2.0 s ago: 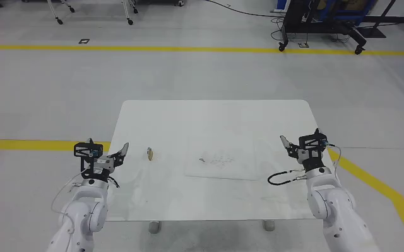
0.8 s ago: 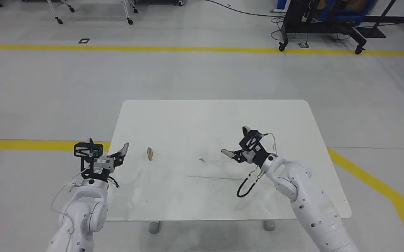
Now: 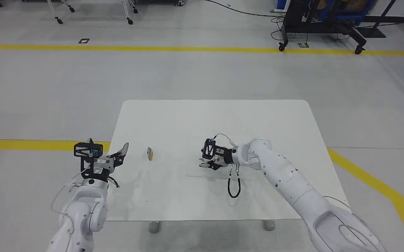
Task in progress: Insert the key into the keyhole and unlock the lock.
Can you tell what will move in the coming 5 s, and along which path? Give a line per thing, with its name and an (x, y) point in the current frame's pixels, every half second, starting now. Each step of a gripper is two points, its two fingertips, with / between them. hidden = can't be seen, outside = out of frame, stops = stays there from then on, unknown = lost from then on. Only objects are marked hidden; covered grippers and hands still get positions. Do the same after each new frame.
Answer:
small silver key: (202, 160) (202, 159) (203, 151) (204, 146) (201, 141) (198, 136) (197, 137) (198, 135) stops
robot's left gripper: (91, 140)/(132, 145) (91, 140)/(132, 145) (91, 140)/(132, 145) (98, 137)/(138, 143) (122, 128)/(157, 134) (169, 130)/(175, 128) (180, 129)/(168, 120) (193, 135)/(189, 138) (193, 132)/(191, 134) (197, 132)/(197, 133) (199, 133)/(200, 134)
robot's right gripper: (200, 168)/(203, 151) (201, 159)/(201, 158) (204, 147)/(204, 147) (205, 140)/(206, 139) (214, 132)/(214, 132) (203, 132)/(203, 132) (202, 130)/(202, 130) (199, 129)/(199, 129) (204, 127)/(204, 127) stops

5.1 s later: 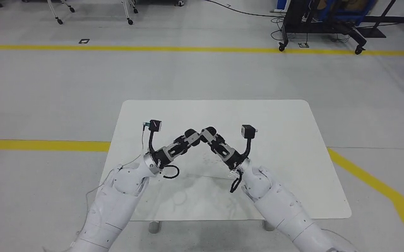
small silver key: (200, 134) (199, 132) (204, 138) (209, 144) (214, 153) (217, 165) (217, 164) (222, 159) (239, 150) (241, 145) (244, 140)
robot's left gripper: (199, 134)/(199, 134) (196, 132)/(196, 132) (192, 127)/(192, 127) (203, 139)/(203, 139) (211, 154)/(211, 154) (215, 162)/(215, 162) (215, 161)/(215, 161) (204, 144)/(209, 153) (149, 130)/(175, 154) (129, 132)/(158, 159) (128, 152)/(157, 173)
robot's right gripper: (203, 130)/(203, 130) (203, 131)/(203, 129) (206, 138)/(207, 130) (214, 170)/(220, 149) (220, 169)/(220, 160) (217, 168)/(217, 164) (216, 164)/(216, 164) (221, 160)/(221, 159) (239, 151)/(239, 151) (245, 142)/(245, 142) (245, 142)/(245, 142)

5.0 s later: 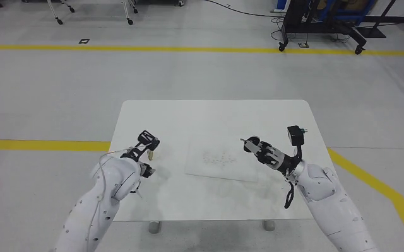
small silver key: (244, 140) (244, 140) (244, 140) (244, 140) (244, 140) (241, 139) (230, 133) (221, 133) (212, 133) (203, 134) (191, 133)
brass padlock: (150, 154) (150, 154) (150, 154) (150, 153) (155, 149) (161, 140) (172, 138) (176, 134) (180, 130) (181, 126) (179, 123)
robot's left gripper: (128, 152)/(157, 173) (130, 153)/(161, 162) (141, 149)/(159, 154) (148, 151)/(153, 152) (154, 148)/(155, 149) (155, 137)/(155, 137) (177, 129)/(177, 129) (179, 129)/(178, 129) (184, 124)/(184, 123) (184, 121)/(184, 120) (180, 116)/(180, 116)
robot's right gripper: (245, 142)/(245, 142) (245, 142)/(245, 142) (245, 142)/(245, 142) (245, 142)/(245, 142) (245, 142)/(245, 142) (245, 142)/(245, 142) (229, 130)/(229, 129) (221, 129)/(221, 129) (216, 127)/(216, 127) (199, 136)/(199, 136) (191, 134)/(191, 134)

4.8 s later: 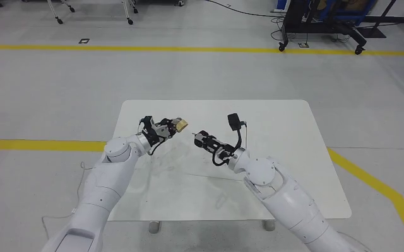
small silver key: (196, 135) (184, 131) stops
robot's right gripper: (195, 135)/(196, 135) (184, 132)/(185, 132) (185, 128)/(185, 128) (185, 126)/(185, 126) (184, 125)/(185, 126) (183, 126)/(183, 126) (183, 126)/(183, 126) (182, 125)/(182, 125) (181, 121)/(187, 127) (192, 118)/(192, 118) (185, 124)/(185, 124)

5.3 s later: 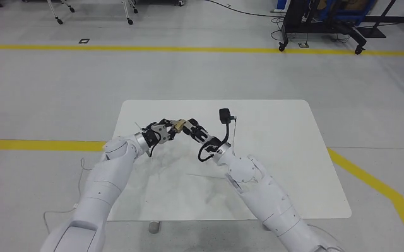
small silver key: (183, 128) (181, 126) (184, 129) (184, 130) (184, 131) (186, 130) (184, 130) (176, 132) (198, 152) (211, 158) (210, 160)
brass padlock: (179, 125) (178, 122) (180, 124) (181, 126) (181, 126) (182, 125) (181, 123) (177, 124) (195, 144) (207, 151) (205, 154)
robot's left gripper: (183, 121)/(183, 120) (181, 114)/(181, 114) (185, 118)/(185, 118) (186, 121)/(186, 121) (186, 121)/(186, 120) (186, 120)/(186, 120) (182, 116)/(181, 115) (179, 113)/(178, 113) (199, 139)/(200, 139) (207, 144)/(207, 144) (192, 151)/(209, 144)
robot's right gripper: (185, 122)/(185, 122) (183, 129)/(182, 134) (184, 128)/(183, 133) (184, 130)/(184, 130) (183, 133)/(183, 133) (186, 131)/(186, 131) (189, 125)/(189, 125) (193, 121)/(184, 136) (257, 101)/(257, 113) (254, 102)/(254, 114) (254, 102)/(254, 114)

